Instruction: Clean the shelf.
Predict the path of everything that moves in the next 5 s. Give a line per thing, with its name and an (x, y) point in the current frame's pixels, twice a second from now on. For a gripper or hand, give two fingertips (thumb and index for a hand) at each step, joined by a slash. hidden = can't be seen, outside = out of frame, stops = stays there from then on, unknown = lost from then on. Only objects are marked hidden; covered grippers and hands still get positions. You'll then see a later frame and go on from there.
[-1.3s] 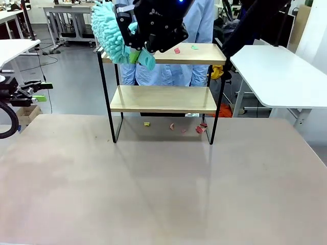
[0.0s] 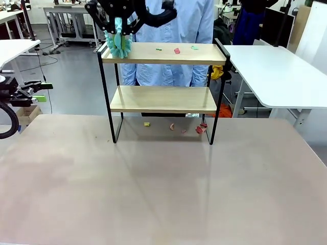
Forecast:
turquoise microfiber duster: (118, 36) (126, 38) (135, 40) (151, 43) (195, 47) (219, 44) (209, 37) (169, 58) (177, 123) (227, 170) (244, 188)
pink paper scrap: (177, 51) (177, 51) (177, 51) (177, 51) hidden (235, 91) (245, 125) stops
mint green paper scrap: (195, 47) (195, 47) (195, 47) (195, 47) hidden hidden hidden hidden (205, 144) hidden (205, 144)
robot's right gripper: (121, 48)/(116, 48) (121, 55)/(117, 54) (122, 54)/(117, 54) (155, 58)/(150, 57) (209, 69)/(205, 69) (235, 70)/(230, 69) (221, 52)/(216, 51) (189, 56)/(186, 56) (236, 118)/(235, 119) (296, 163)/(296, 165) (315, 177)/(315, 179)

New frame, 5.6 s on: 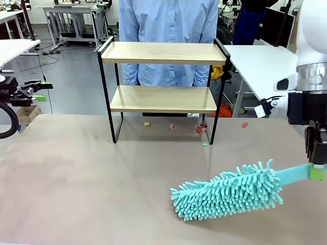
turquoise microfiber duster: (243, 188) (243, 188) (243, 188) (243, 188) (243, 188) (232, 181) (197, 161) (159, 149) (153, 145) (149, 141) (140, 134)
hand on the right: outside outside (158, 105)/(158, 115) (155, 112)/(156, 122) (155, 112)/(156, 122) (155, 112)/(156, 122) (155, 112)/(156, 121) outside outside outside outside
robot's right gripper: (314, 178)/(314, 180) (314, 178)/(314, 180) (314, 178)/(314, 180) (314, 178)/(314, 180) (314, 178)/(314, 180) (312, 177)/(313, 179) (240, 164)/(237, 165) (178, 164)/(173, 164) (179, 164)/(174, 164) (160, 159)/(156, 159) (142, 155)/(138, 155)

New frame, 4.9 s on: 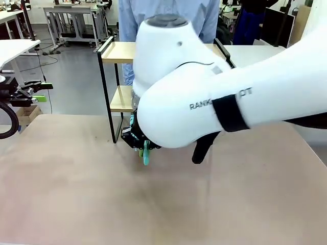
turquoise microfiber duster: (142, 135) (134, 130) (129, 129) (128, 129) (136, 130) (168, 130) (192, 131) (197, 129) (201, 128) (208, 132) (215, 136)
robot's right gripper: (145, 155)/(141, 154) (126, 149)/(123, 149) (120, 150)/(117, 149) (120, 154)/(117, 154) (131, 152)/(128, 152) (167, 153)/(164, 152) (196, 156)/(193, 155) (212, 156)/(208, 156) (210, 152)/(206, 151) (223, 143)/(219, 143) (235, 145)/(232, 146)

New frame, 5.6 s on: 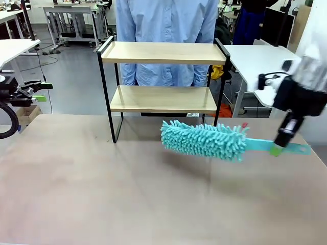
turquoise microfiber duster: (223, 142) (230, 154) (237, 165) (241, 171) (230, 154) (219, 137) (211, 126) (208, 124) (203, 121) (199, 118) (199, 117)
robot's left gripper: (46, 99)/(53, 86) (46, 99)/(53, 86) (46, 99)/(53, 86) (46, 99)/(53, 86) (46, 99)/(52, 86) (40, 88)/(44, 74) (44, 102)/(45, 86) (48, 106)/(49, 92) (65, 120)/(72, 105) (82, 127)/(91, 111) (102, 134)/(110, 119)
robot's right gripper: (272, 153)/(270, 155) (311, 172)/(311, 175) (316, 179)/(316, 182) (316, 179)/(316, 182) (315, 178)/(315, 181) (289, 140)/(289, 143) (266, 125)/(267, 128) (266, 125)/(267, 128) (255, 123)/(256, 125) (249, 117)/(251, 120) (248, 117)/(250, 119)

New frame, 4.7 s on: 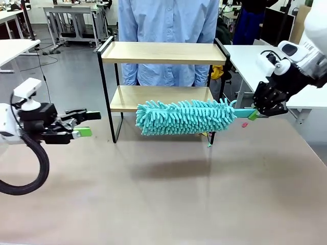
turquoise microfiber duster: (198, 117) (200, 117) (199, 118) (199, 118) (200, 118) (201, 118) (202, 118) (201, 120) (203, 121) stops
robot's left gripper: (94, 132)/(103, 116) (100, 134)/(108, 118) (120, 139)/(124, 120) (142, 131)/(142, 113) (162, 129)/(161, 112) (172, 127)/(171, 119) (174, 126)/(173, 119) (173, 125)/(173, 122) stops
robot's right gripper: (247, 117)/(248, 120) (249, 116)/(250, 119) (249, 117)/(250, 120) (249, 118)/(250, 120) (249, 118)/(250, 120) (251, 117)/(252, 120) (251, 117)/(252, 120) (249, 116)/(253, 123) (256, 102)/(263, 115) (298, 67)/(304, 81) outside

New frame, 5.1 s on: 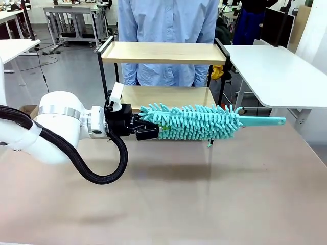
turquoise microfiber duster: (205, 122) (200, 79) (176, 19) (92, 4) (37, 22) (28, 44) (31, 66) (33, 79) stops
robot's left gripper: (173, 125)/(173, 122) (169, 86)/(169, 84) (138, 27)/(136, 25) (67, 5)/(64, 4) (15, 25)/(10, 24) (7, 59)/(2, 59) (23, 83)/(19, 82) (24, 83)/(20, 83) (24, 83)/(19, 82) (24, 82)/(19, 82) (29, 83)/(12, 83)

